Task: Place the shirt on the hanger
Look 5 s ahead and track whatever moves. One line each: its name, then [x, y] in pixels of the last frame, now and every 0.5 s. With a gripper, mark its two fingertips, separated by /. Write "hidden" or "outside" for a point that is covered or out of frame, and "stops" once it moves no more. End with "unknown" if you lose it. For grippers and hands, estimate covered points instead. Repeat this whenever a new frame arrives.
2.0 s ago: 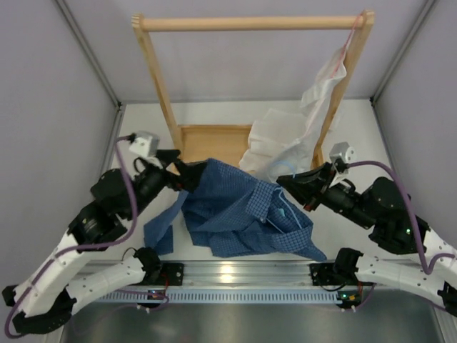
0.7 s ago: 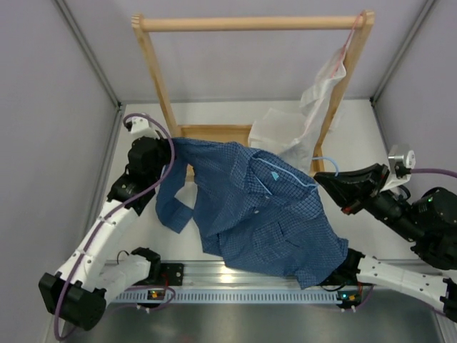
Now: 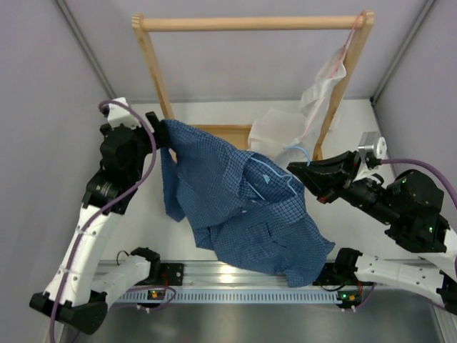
blue checked shirt: [244, 204] [246, 210] [244, 213] [245, 213] [245, 212] [254, 222] [267, 241] [268, 244] [264, 245] [260, 243] [258, 241]
light blue hanger: [278, 178] [264, 169] [255, 166] [254, 165] [262, 168] [275, 187] [283, 215] [278, 219] [271, 222] [266, 219] [263, 215]
robot's left gripper: [135, 132]/[163, 125] [188, 135]/[209, 144] [231, 152]/[244, 160] [235, 153]/[235, 153] [223, 148]/[245, 161] [226, 136]/[242, 170] [262, 184]/[257, 210] [263, 203]/[258, 217] [252, 214]/[252, 215] [241, 214]/[241, 214] [243, 209]/[243, 209]
robot's right gripper: [287, 164]/[288, 163] [274, 154]/[275, 153] [262, 148]/[263, 148] [259, 146]/[260, 146] [264, 141]/[265, 140] [280, 167]/[281, 166] [286, 202]/[286, 200] [278, 208]/[278, 207] [282, 223]/[286, 183] [317, 243]/[317, 224] [292, 235]/[292, 233]

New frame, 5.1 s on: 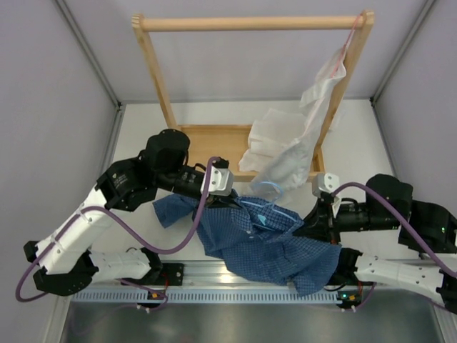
blue checked shirt: [257, 240] [270, 228] [265, 208] [249, 149] [255, 130] [241, 162] [229, 162] [219, 153] stops
light blue hanger: [263, 214] [270, 193] [269, 154] [251, 76] [259, 54] [217, 86] [203, 80] [199, 63] [204, 66] stops
robot's left gripper: [242, 205]/[242, 206] [241, 173]/[242, 191] [154, 120]/[187, 131] [128, 158]/[160, 159] [116, 156]/[148, 155] [109, 160]/[142, 155] [107, 155]/[139, 146] [108, 166]/[135, 154] [117, 178]/[143, 167] [126, 182]/[152, 175] [127, 182]/[153, 175]
robot's right gripper: [292, 231]/[292, 230] [304, 209]/[304, 207] [300, 177]/[301, 175] [269, 95]/[271, 94] [296, 99]/[297, 98] [229, 140]/[230, 139] [198, 78]/[199, 78] [205, 92]/[206, 92] [215, 115]/[245, 102] [298, 169]/[329, 158] [320, 177]/[352, 176]

